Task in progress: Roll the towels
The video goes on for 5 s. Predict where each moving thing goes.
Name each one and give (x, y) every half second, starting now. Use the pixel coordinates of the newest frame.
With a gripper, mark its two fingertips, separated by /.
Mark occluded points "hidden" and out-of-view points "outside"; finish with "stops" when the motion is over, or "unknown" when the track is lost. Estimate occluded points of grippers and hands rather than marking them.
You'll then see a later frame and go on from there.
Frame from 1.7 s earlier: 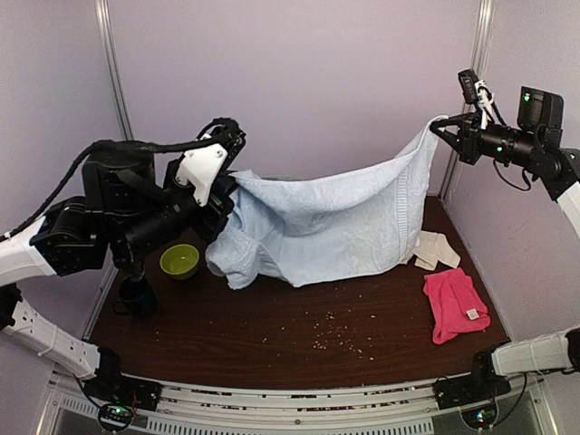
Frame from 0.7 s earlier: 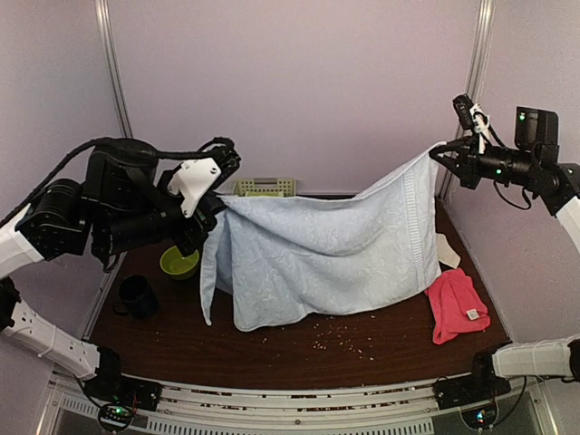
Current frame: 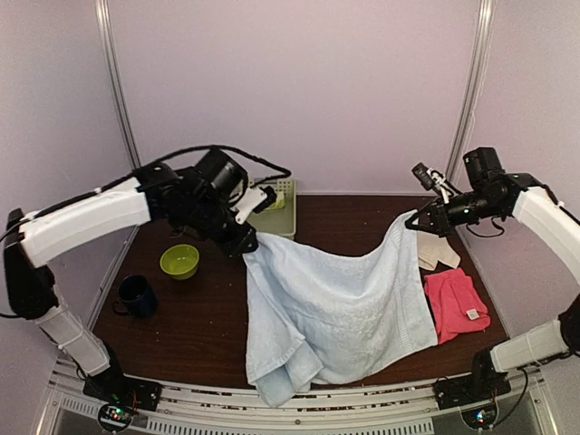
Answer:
light blue towel: (337, 310) (337, 313) (337, 315) (337, 315) (337, 315) (335, 305) (329, 281) (314, 272) (293, 275) (291, 290) (302, 308)
robot's left gripper: (253, 245)/(257, 249) (245, 257)/(261, 272) (299, 326)/(311, 344) (312, 333)/(321, 347) (307, 342)/(316, 357) (303, 344)/(303, 344) (245, 283)/(246, 283) (170, 178)/(171, 179) (121, 167)/(122, 167) (181, 232)/(182, 233) (187, 245)/(187, 245)
robot's right gripper: (407, 224)/(407, 224) (394, 236)/(394, 236) (395, 236)/(396, 236) (395, 238)/(395, 238) (395, 238)/(395, 238) (395, 238)/(395, 238) (401, 218)/(402, 218) (429, 130)/(430, 130) (453, 156)/(453, 155) (422, 216)/(422, 216) (407, 235)/(408, 235)

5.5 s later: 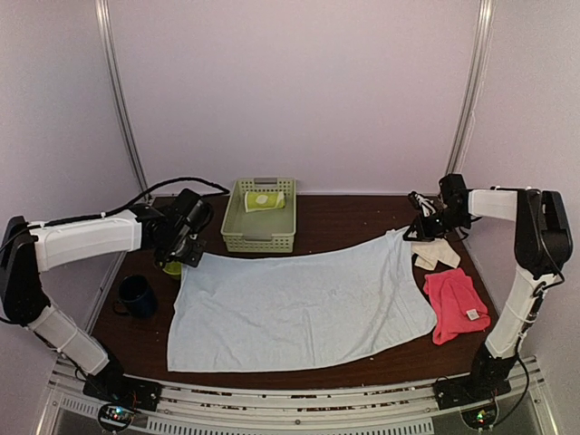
light blue towel: (302, 307) (302, 308) (302, 308) (302, 308) (302, 308) (302, 310) (302, 315) (301, 319) (302, 322) (306, 326) (307, 327)
pink towel: (455, 304) (455, 304) (455, 304) (460, 304) (471, 303) stops
robot's left gripper: (187, 250)/(188, 250) (176, 247)/(193, 253) (206, 281)/(218, 286) (198, 335)/(204, 337) (196, 341)/(203, 343) (195, 345)/(203, 347) (171, 361)/(182, 365) (183, 317)/(200, 323) (180, 298)/(197, 304) (169, 280)/(191, 282) (177, 275)/(195, 276)
robot's right gripper: (405, 237)/(406, 237) (404, 237)/(411, 237) (424, 262)/(430, 258) (446, 301)/(450, 297) (425, 297)/(428, 292) (427, 334)/(428, 328) (448, 334)/(446, 327) (425, 320)/(425, 313) (436, 332)/(435, 326) (437, 324)/(433, 312) (430, 278)/(433, 271)

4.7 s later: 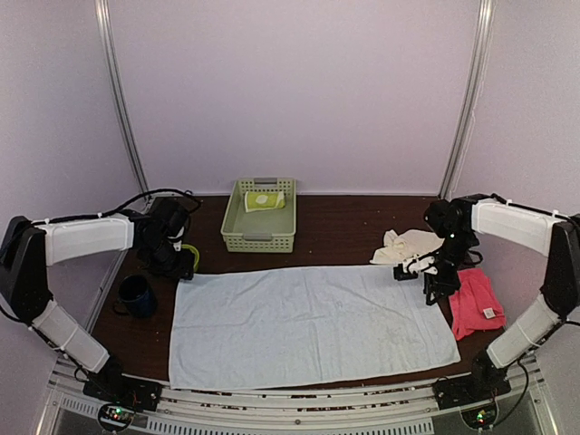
robot's left gripper: (172, 274)/(193, 275) (177, 273)/(194, 274) (170, 282)/(188, 284) (171, 282)/(188, 284) (173, 282)/(188, 283) (178, 279)/(185, 280) (176, 275)/(183, 276) (176, 278)/(188, 279) (185, 275)/(185, 275) (179, 257)/(179, 257) (176, 257)/(176, 257)
robot's right gripper: (429, 304)/(427, 293) (429, 277)/(432, 271) (422, 263)/(429, 259) (417, 263)/(425, 261) (413, 264)/(419, 263) (415, 258)/(416, 258) (418, 250)/(418, 249) (418, 250)/(418, 250) (417, 249)/(417, 249) (425, 246)/(425, 246) (428, 241)/(429, 241)

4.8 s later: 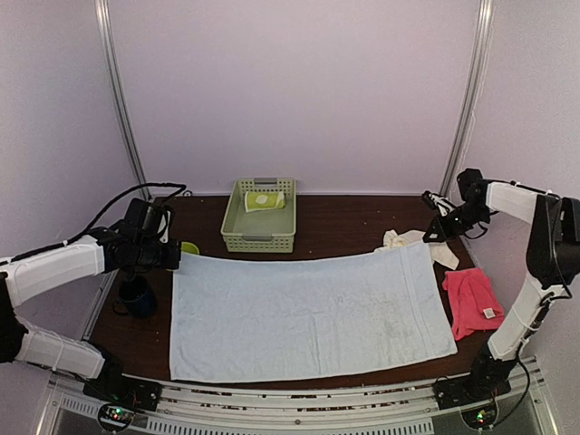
light blue towel: (308, 316) (309, 324) (310, 332) (311, 339) (311, 342) (311, 344) (312, 345) stops
robot's left gripper: (176, 254)/(176, 254) (177, 273)/(177, 273) (166, 290)/(166, 290) (158, 310)/(158, 310) (159, 321)/(159, 321) (159, 332)/(159, 332) (163, 342)/(163, 342) (162, 344)/(162, 344) (165, 355)/(165, 355) (163, 367)/(168, 369) (179, 334)/(191, 339)
robot's right gripper: (425, 239)/(425, 239) (431, 260)/(431, 259) (442, 275)/(442, 275) (448, 293)/(449, 293) (453, 309)/(453, 309) (457, 328)/(457, 327) (457, 337)/(457, 336) (456, 338)/(456, 338) (457, 340)/(457, 339) (458, 341)/(458, 340) (454, 315)/(454, 305)

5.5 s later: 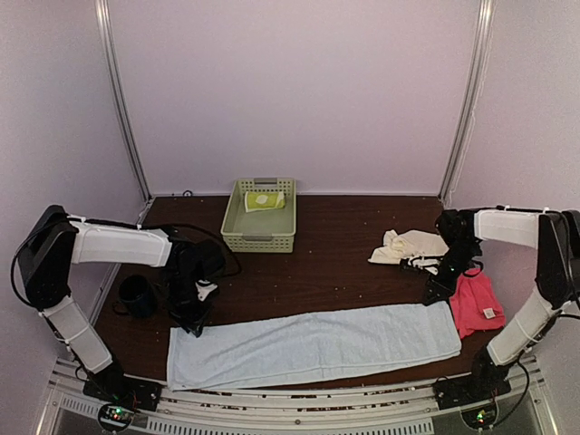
light blue towel: (314, 348) (310, 337) (309, 324) stops
robot's left gripper: (191, 331)/(200, 335) (188, 303)/(197, 307) (228, 271)/(237, 276) (302, 322)/(305, 339) (310, 332)/(310, 345) (305, 334)/(305, 343) (304, 338)/(304, 343) (305, 346)/(305, 347) (297, 344)/(298, 359) (254, 310)/(263, 322) (231, 319)/(242, 329)
robot's right gripper: (424, 303)/(426, 298) (423, 305)/(426, 302) (414, 284)/(417, 278) (384, 281)/(387, 276) (379, 281)/(382, 276) (377, 282)/(381, 277) (378, 282)/(380, 277) (378, 282)/(380, 278) (380, 284)/(382, 280) (403, 312)/(405, 306) (407, 319)/(409, 312)

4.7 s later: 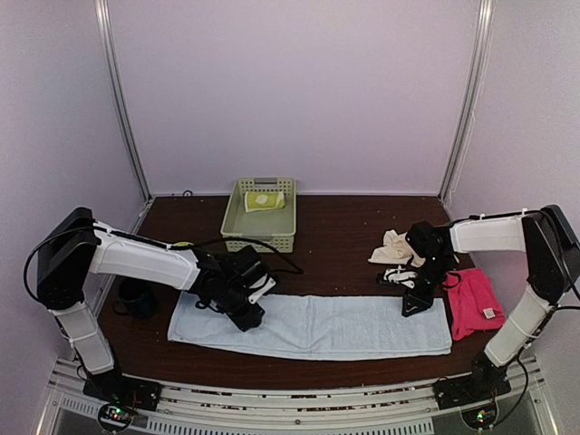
light blue towel: (309, 326) (309, 326) (314, 326) (320, 324) (332, 316) (315, 310) (297, 313) (295, 314) (295, 314) (298, 313) (304, 310)
robot's left gripper: (248, 314)/(258, 324) (231, 315)/(243, 325) (213, 316)/(217, 318) (215, 316)/(219, 317) (228, 303)/(231, 304) (207, 317)/(212, 318) (185, 333)/(191, 334) (177, 306)/(198, 309) (177, 309)/(198, 313) stops
robot's right gripper: (405, 315)/(407, 309) (408, 317)/(410, 310) (414, 312)/(416, 305) (419, 317)/(421, 310) (430, 313)/(432, 306) (404, 295)/(405, 288) (398, 282)/(400, 275) (422, 286)/(430, 278) (415, 293)/(423, 289) (418, 290)/(419, 290) (425, 279)/(426, 279)

